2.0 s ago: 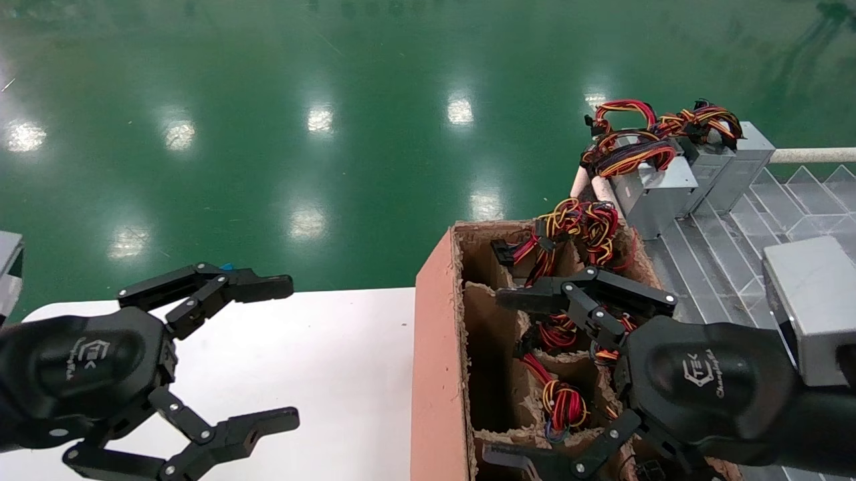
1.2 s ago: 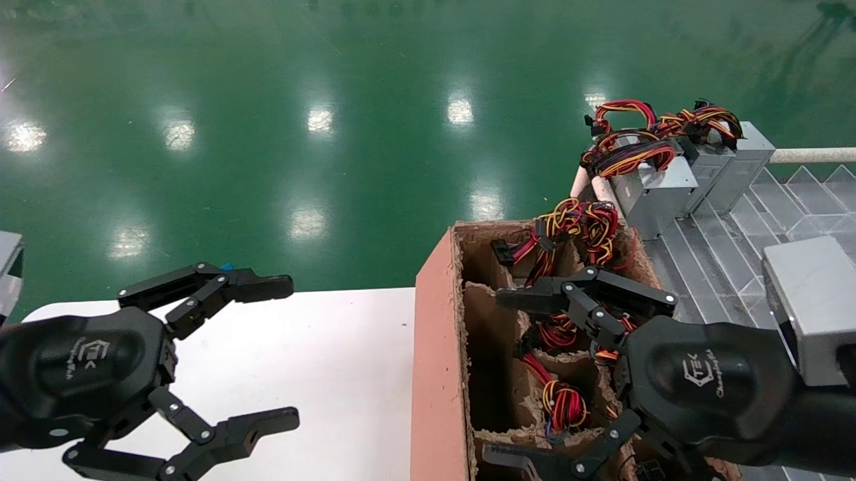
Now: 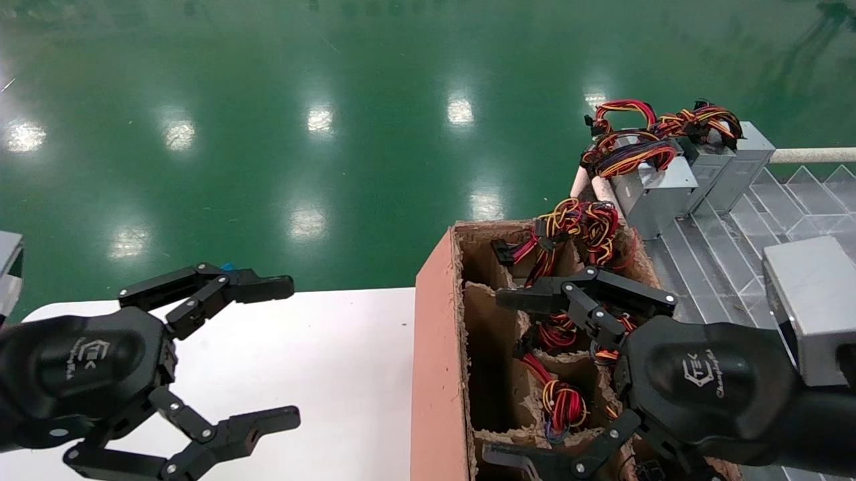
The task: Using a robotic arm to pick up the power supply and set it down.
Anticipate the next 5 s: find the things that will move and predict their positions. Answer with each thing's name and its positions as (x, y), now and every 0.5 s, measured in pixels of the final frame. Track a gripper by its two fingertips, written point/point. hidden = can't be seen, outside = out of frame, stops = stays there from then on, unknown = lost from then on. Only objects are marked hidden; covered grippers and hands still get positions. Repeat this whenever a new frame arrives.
grey power supply with cables: (543, 265) (543, 265) (543, 265) (543, 265) (543, 265) (543, 265) (543, 266) (543, 268) (541, 267) (537, 265) (536, 246)
robot's left gripper: (293, 415)/(292, 287) (301, 404)/(299, 294) (314, 375)/(312, 313) (318, 351)/(318, 333) stops
robot's right gripper: (497, 467)/(498, 342) (497, 467)/(498, 342) (524, 461)/(524, 341) (593, 329)/(605, 254) (568, 277)/(579, 218) (558, 273)/(561, 217) (550, 274)/(549, 225) (556, 270)/(554, 241) (556, 251)/(554, 239) (546, 237)/(543, 227) (550, 210)/(546, 199)

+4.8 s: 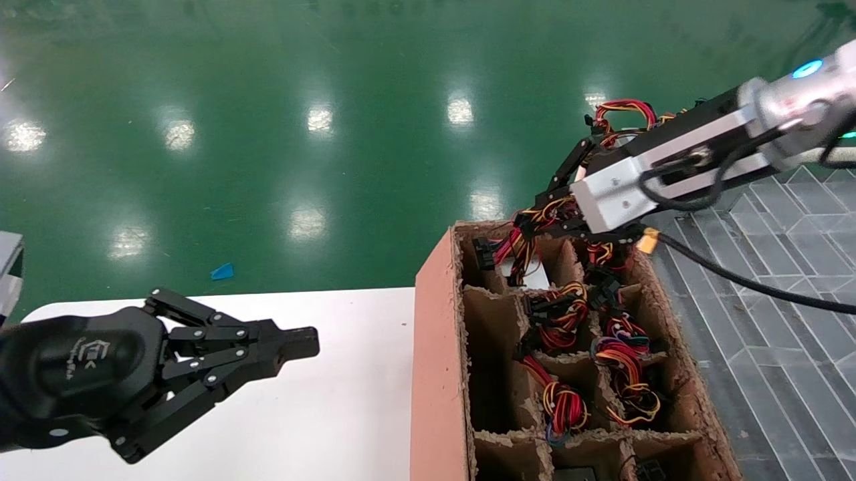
grey power supply with cables: (531, 265) (544, 218) (563, 95) (722, 133) (826, 191) (782, 200) (732, 192) (723, 193) (714, 189) stops
robot's right gripper: (542, 227)/(537, 217) (579, 133)/(577, 120) outside outside outside (852, 122)/outside (790, 116)/(797, 105) (780, 125)/(786, 115) (755, 109)/(762, 100) (739, 128)/(745, 119) (745, 132)/(751, 121)

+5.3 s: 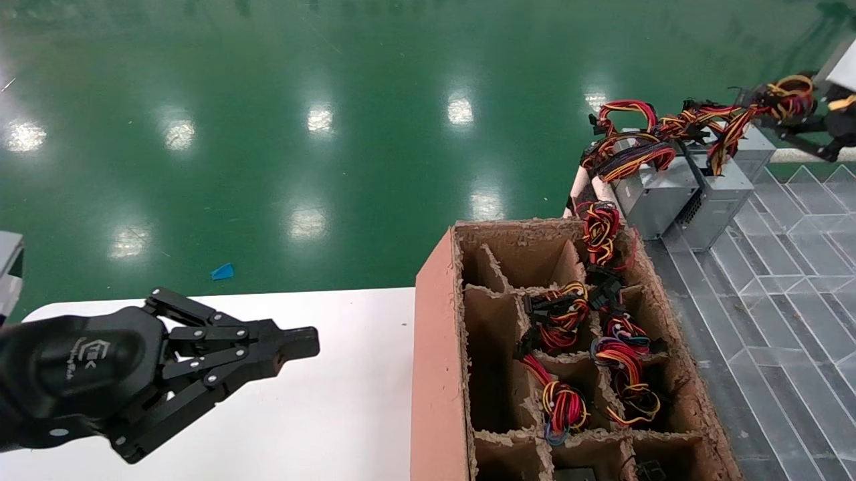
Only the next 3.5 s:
robot's left gripper: (319, 345)/(318, 339) (319, 345)/(318, 339) (319, 345)/(318, 339) (319, 345)/(318, 339) (319, 345)/(318, 339) (318, 351)/(318, 333) (314, 374)/(312, 313) (301, 403)/(299, 294)
robot's right gripper: (753, 126)/(764, 109) (766, 108)/(793, 65) (706, 132)/(737, 66) (619, 202)/(645, 135) (553, 276)/(573, 203) (508, 376)/(520, 282) outside/(496, 353) (497, 480)/(497, 349)

